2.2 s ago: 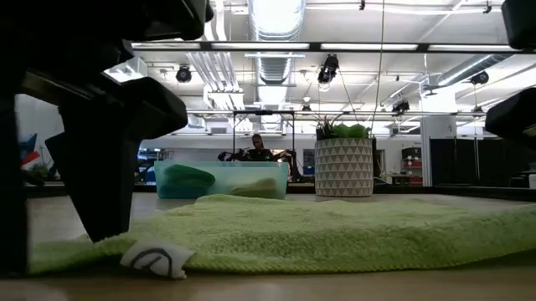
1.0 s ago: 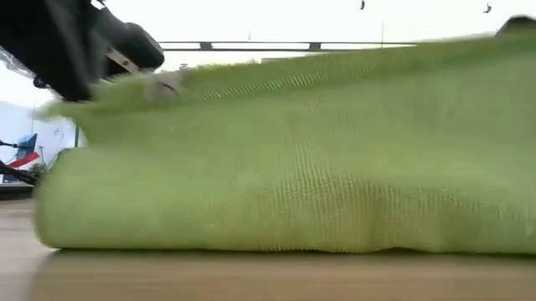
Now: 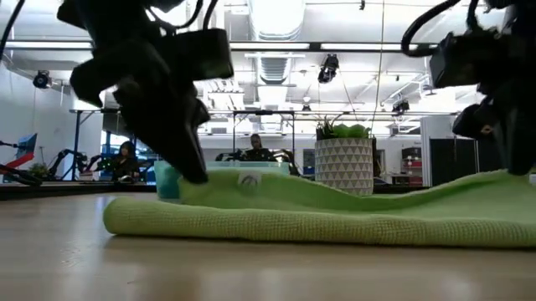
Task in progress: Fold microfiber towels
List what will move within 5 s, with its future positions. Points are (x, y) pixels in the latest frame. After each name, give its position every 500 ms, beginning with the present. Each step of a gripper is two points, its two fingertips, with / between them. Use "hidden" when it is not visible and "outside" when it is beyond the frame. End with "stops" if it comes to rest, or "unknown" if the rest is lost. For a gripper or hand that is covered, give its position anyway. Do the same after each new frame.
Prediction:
light green microfiber towel: (335, 213) (322, 209) (318, 207) (319, 210) (313, 212) (309, 212) (310, 212) (310, 212) (304, 214) (296, 221) (297, 227)
robot's left gripper: (203, 180)/(203, 180) (199, 173)/(199, 176) (211, 151)/(212, 151) (193, 160)/(192, 162) (179, 178)/(175, 180) (172, 186)/(169, 188) (176, 170)/(175, 170) (219, 186)/(219, 186) (190, 206)/(190, 206) (145, 214)/(145, 214) (235, 125)/(235, 125)
robot's right gripper: (519, 176)/(519, 176) (457, 172)/(456, 176) (438, 129)/(436, 142) (449, 219)/(449, 220) (427, 203)/(427, 204) (406, 207)/(407, 208) (390, 170)/(391, 171) (436, 187)/(437, 189) (466, 215)/(467, 217) (457, 226)/(457, 227) (424, 155)/(425, 156)

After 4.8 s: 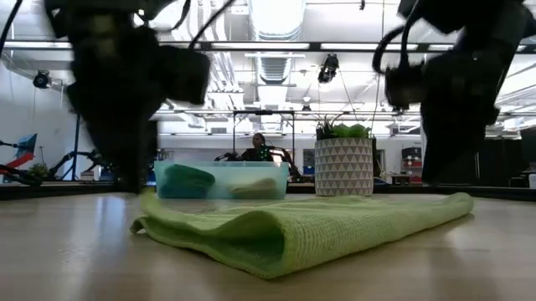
light green microfiber towel: (297, 227) (297, 227) (297, 227) (296, 225) (269, 226) (240, 230) (236, 232) stops
robot's left gripper: (131, 194)/(131, 194) (318, 150)/(318, 150) (340, 195)/(340, 195) (360, 194)/(360, 194) (294, 215)/(294, 215) (241, 172)/(241, 172) (239, 42)/(239, 42) (123, 2)/(123, 2) outside outside (113, 136)/(59, 148)
robot's right gripper: (429, 190)/(429, 190) (437, 88)/(437, 91) (500, 27)/(499, 32) (483, 47)/(482, 51) (487, 52)/(486, 56) (425, 74)/(425, 77) (347, 45)/(347, 47) (326, 14)/(325, 17) (310, 26)/(310, 31) (294, 31)/(292, 40) (348, 66)/(333, 96)

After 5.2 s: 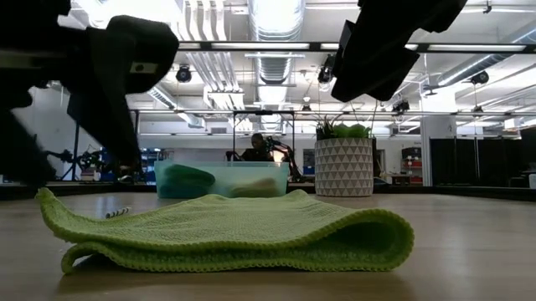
light green microfiber towel: (236, 232) (239, 233) (253, 233) (254, 213) (255, 193) (253, 174) (247, 158) (242, 142) stops
robot's left gripper: (136, 155)/(70, 172) (98, 269)/outside outside (151, 212)/(151, 212) (158, 155)/(158, 155) (197, 61)/(197, 61) (215, 11)/(215, 11) (196, 44)/(196, 44) (198, 45)/(198, 45) (197, 45)/(197, 45) (196, 40)/(196, 40)
robot's right gripper: (352, 65)/(340, 96) (376, 82)/(365, 105) (382, 56)/(372, 78) (359, 34)/(353, 53) (298, 165)/(299, 165) (302, 220)/(302, 220) (315, 148)/(315, 148) (343, 88)/(343, 88) (339, 76)/(338, 79) (339, 76)/(338, 80) (336, 51)/(335, 57)

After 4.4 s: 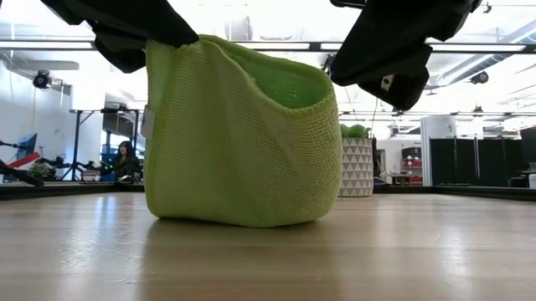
light green microfiber towel: (240, 136) (242, 138) (245, 140) (254, 140) (258, 142) (260, 150) (259, 150) (255, 140) (236, 141) (225, 155) (231, 169)
robot's left gripper: (197, 45)/(197, 45) (196, 42)/(196, 42) (208, 48)/(208, 48) (234, 65)/(234, 65) (246, 57)/(246, 57) (239, 70)/(239, 70) (233, 80)/(233, 80) (182, 81)/(182, 81) (152, 74)/(152, 74) (169, 76)/(169, 76) (184, 124)/(184, 124)
robot's right gripper: (336, 76)/(336, 81) (340, 68)/(339, 73) (331, 33)/(324, 52) (352, 52)/(329, 84) (288, 93)/(289, 111) (311, 108)/(314, 110) (333, 113)/(333, 114) (354, 96)/(354, 96) (324, 93)/(324, 93) (292, 115)/(292, 115) (285, 142)/(285, 142)

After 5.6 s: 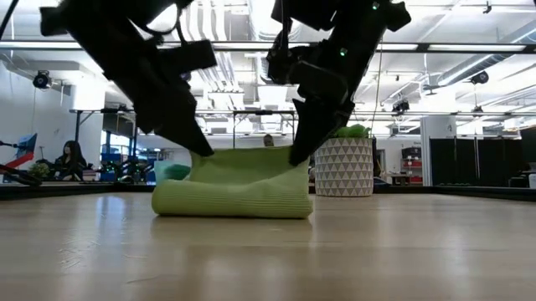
light green microfiber towel: (238, 186) (240, 186) (237, 198) (237, 198) (237, 198) (237, 198) (237, 198) (238, 198) (242, 197) (251, 193) (260, 189)
robot's left gripper: (210, 153)/(210, 153) (213, 161)/(213, 161) (204, 148)/(210, 157) (199, 146)/(205, 142) (199, 78)/(199, 68) outside (185, 89)/(180, 85) (202, 179)/(197, 183) (198, 221)/(196, 226) (201, 203)/(201, 203) (226, 174)/(226, 174)
robot's right gripper: (294, 164)/(294, 164) (294, 172)/(294, 172) (289, 165)/(295, 164) (322, 129)/(324, 143) (328, 67)/(323, 85) outside/(282, 12) (291, 34)/(294, 59) (299, 25)/(302, 53) (300, 17)/(303, 44) (298, 33)/(302, 58) (283, 46)/(287, 73)

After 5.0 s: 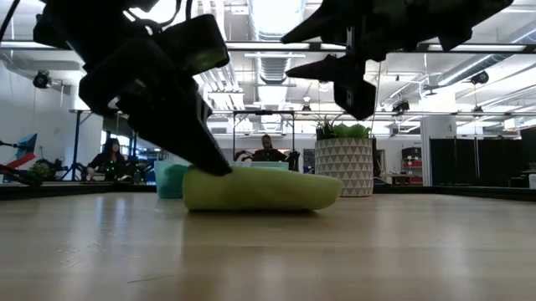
light green microfiber towel: (260, 189) (265, 185) (270, 181) (270, 182) (271, 181) (271, 181) (269, 183) (268, 186) (267, 190) (266, 193) (271, 196)
robot's left gripper: (226, 174)/(226, 174) (235, 164)/(235, 164) (242, 157)/(242, 157) (241, 158)/(241, 158) (243, 156)/(243, 156) (243, 156)/(243, 156) (237, 160)/(237, 160) (236, 160)/(236, 160) (240, 155)/(240, 155) (230, 173)/(230, 173) (235, 176)/(235, 176)
robot's right gripper: (283, 46)/(287, 73) (277, 48)/(281, 75) (277, 43)/(280, 72) (277, 44)/(280, 72) (282, 41)/(284, 71) (283, 41)/(285, 71) (281, 44)/(284, 73) (280, 44)/(283, 74) (277, 37)/(279, 67) (288, 142)/(299, 164) (332, 195)/(344, 207)

